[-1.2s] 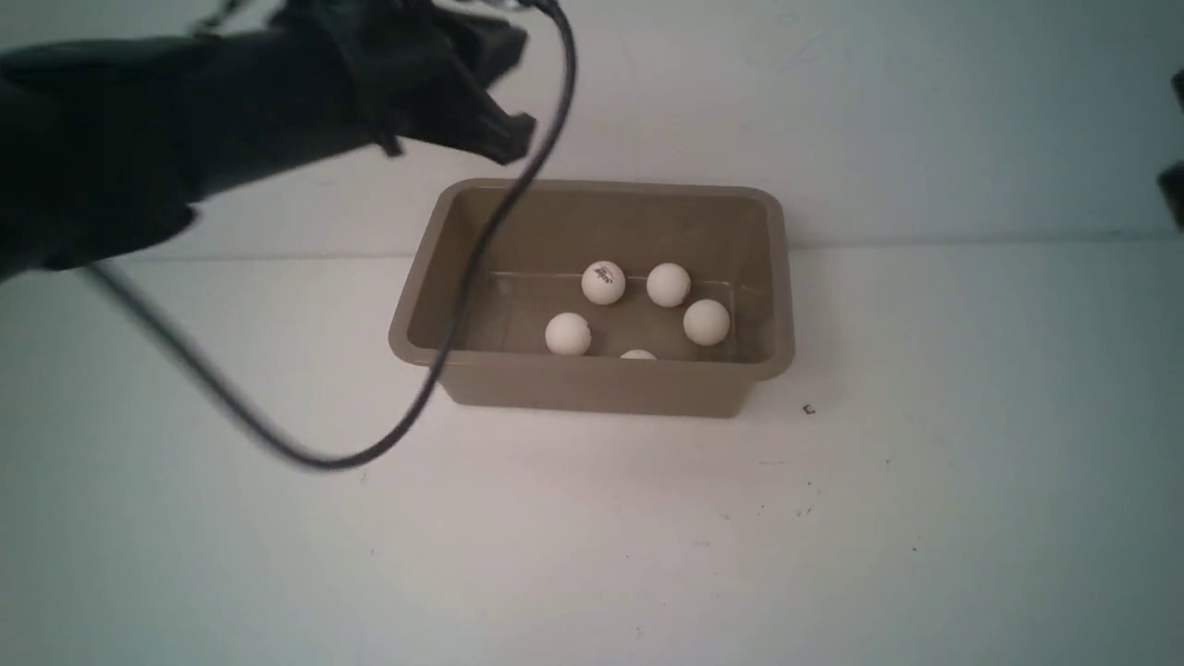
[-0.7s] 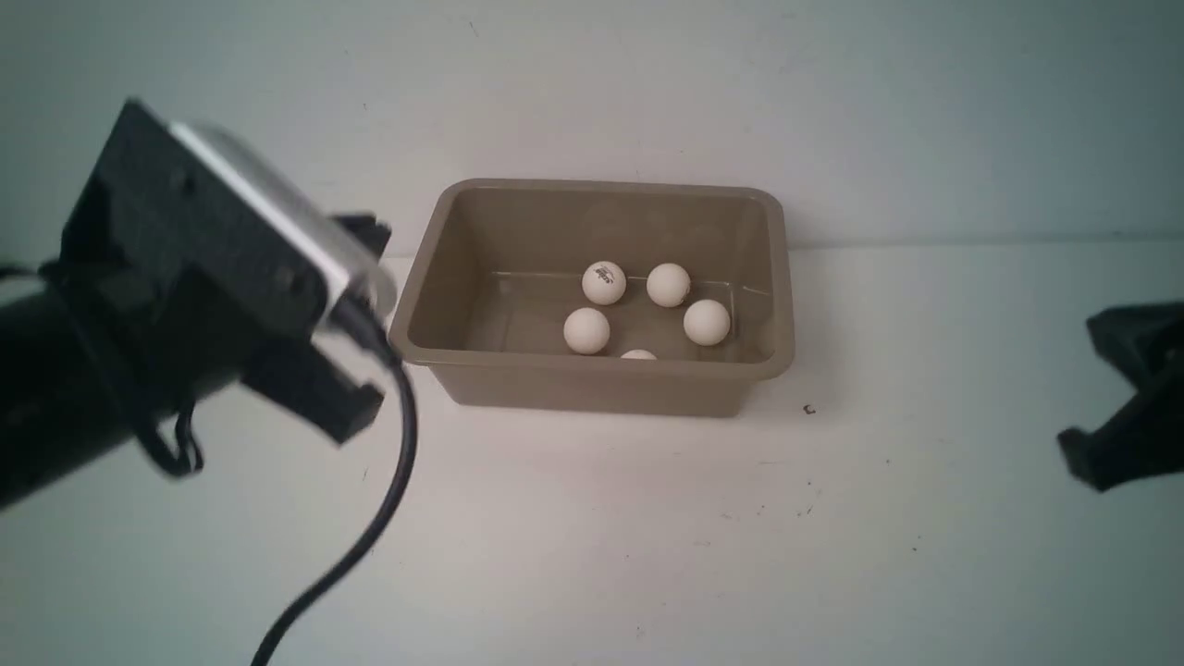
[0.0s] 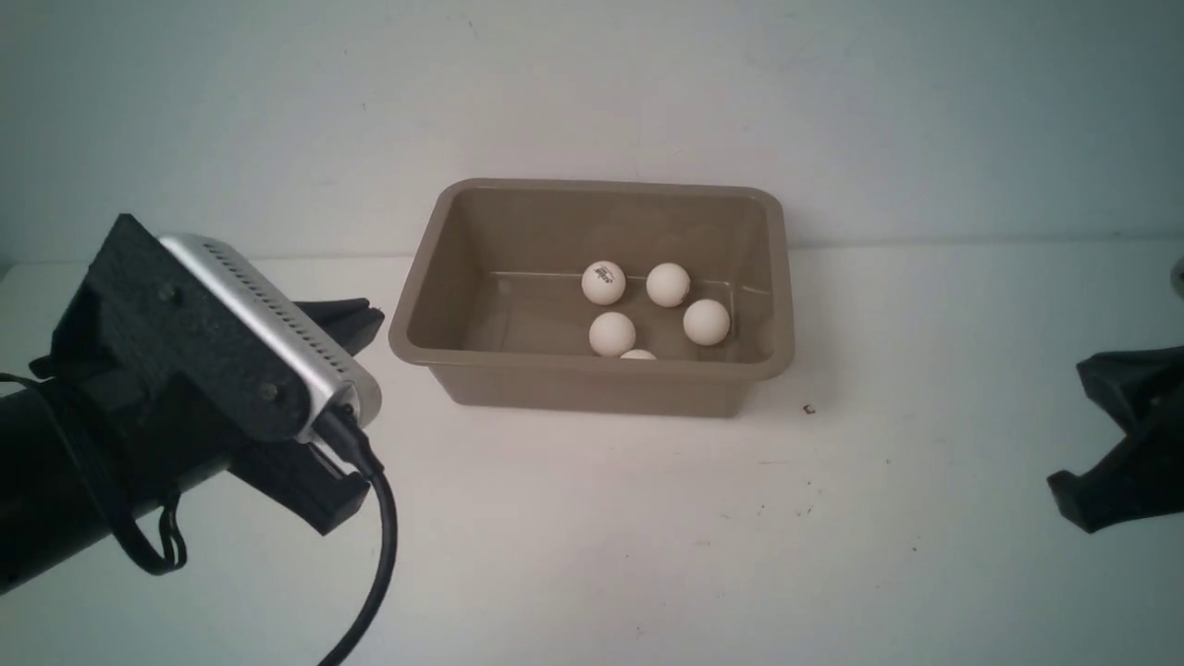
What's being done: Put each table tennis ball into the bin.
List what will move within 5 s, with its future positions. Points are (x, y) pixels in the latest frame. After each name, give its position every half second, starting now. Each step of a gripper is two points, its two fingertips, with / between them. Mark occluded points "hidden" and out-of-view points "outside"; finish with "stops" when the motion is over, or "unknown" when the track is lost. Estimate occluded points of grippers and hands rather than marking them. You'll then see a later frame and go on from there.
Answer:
robot's left gripper: (367, 317)/(367, 317) (198, 265)/(198, 265) outside outside outside (9, 606)/(9, 606) outside outside stops
robot's right gripper: (1106, 370)/(1106, 370) (1106, 370)/(1106, 370) (1106, 370)/(1106, 370) (1106, 370)/(1106, 370) (1106, 370)/(1106, 370) (1106, 370)/(1106, 370) (1106, 370)/(1106, 370) (1106, 370)/(1106, 370) outside outside outside

